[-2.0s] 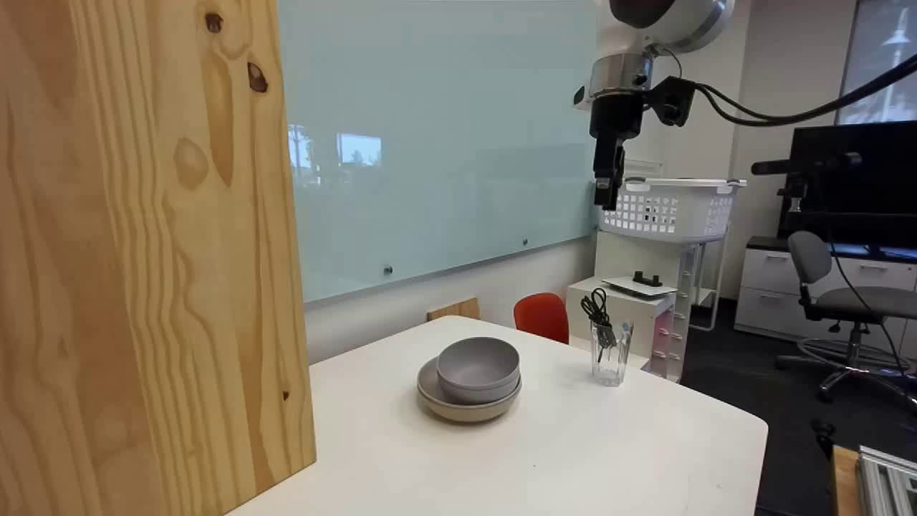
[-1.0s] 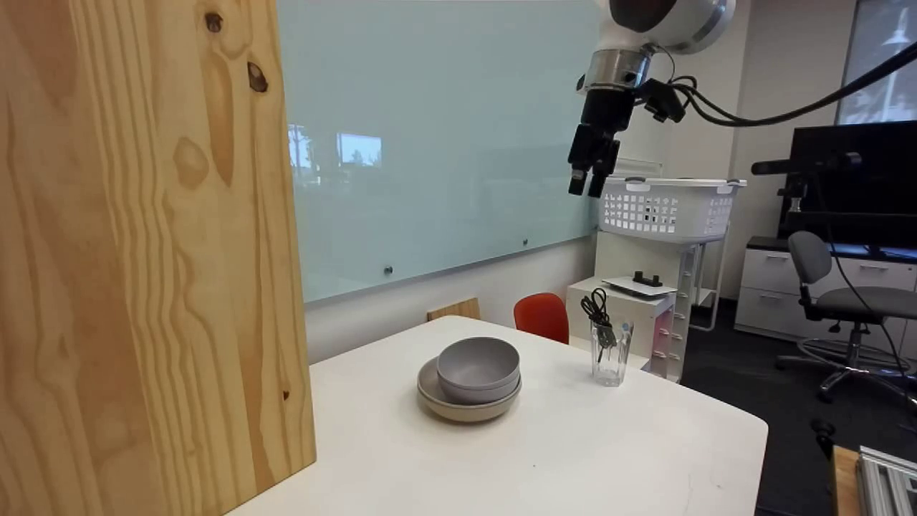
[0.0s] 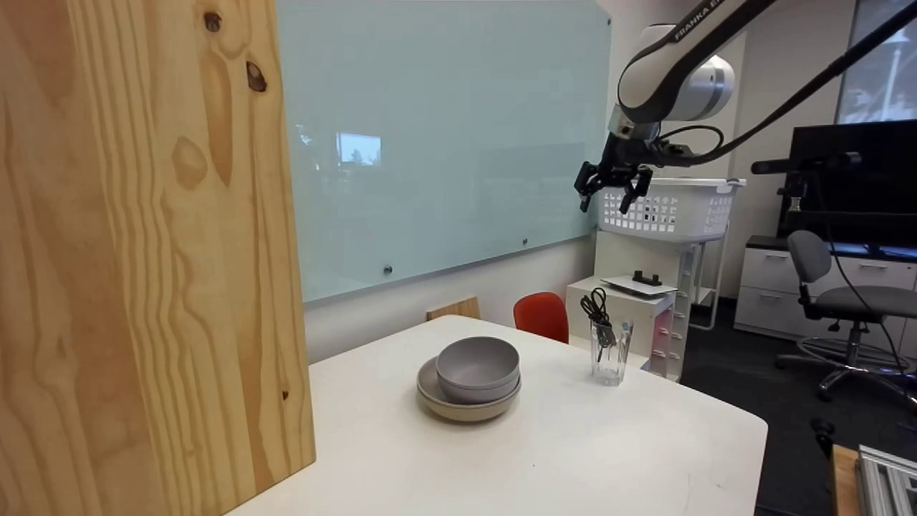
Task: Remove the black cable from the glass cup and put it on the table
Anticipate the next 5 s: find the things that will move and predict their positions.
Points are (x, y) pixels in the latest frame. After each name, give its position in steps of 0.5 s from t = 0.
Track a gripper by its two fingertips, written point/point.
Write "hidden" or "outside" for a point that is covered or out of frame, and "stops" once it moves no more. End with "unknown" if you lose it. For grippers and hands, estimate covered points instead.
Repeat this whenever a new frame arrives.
gripper: (621, 211)/(585, 210) (637, 247)/(597, 245) (637, 269)/(598, 265) (621, 273)/(584, 267) (601, 277)/(565, 268) (620, 289)/(584, 280) (626, 295)/(590, 289) (618, 290)/(584, 289) (611, 285)/(577, 284) (615, 287)/(581, 286) (620, 292)/(586, 292)

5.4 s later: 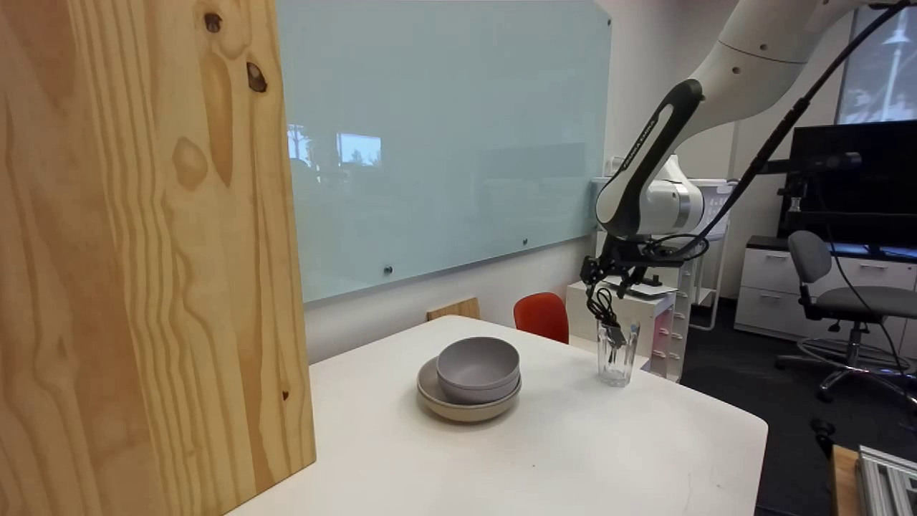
black cable: (606, 318) (610, 320) (608, 319) (600, 317) (585, 308) (575, 285) (563, 261) (550, 266) (567, 318) (587, 373) (606, 429)
clear glass cup: (618, 353) (623, 354) (621, 355) (614, 355) (599, 351) (594, 351) stops
gripper: (619, 296)/(590, 296) (611, 298)/(601, 299) (608, 299)/(604, 299) (599, 296)/(595, 296) (584, 285)/(581, 285) (575, 264)/(572, 264) (564, 236)/(561, 236) (546, 236)/(542, 235) (562, 281)/(558, 281) (572, 336)/(569, 337) (581, 389)/(577, 391)

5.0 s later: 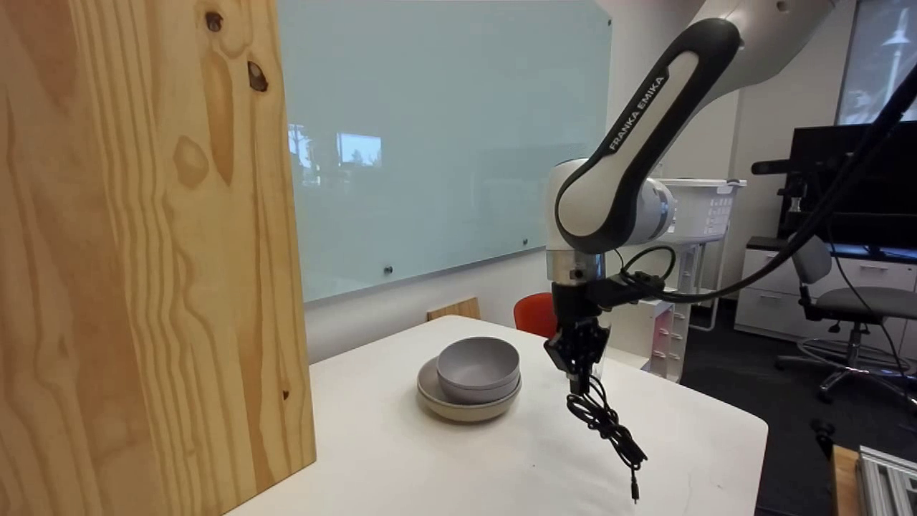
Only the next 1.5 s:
black cable: (606, 429) (611, 446) (602, 463) (598, 476)
gripper: (581, 389)/(577, 391) (584, 408)/(581, 410) (582, 407)/(573, 412) (578, 386)/(551, 399)

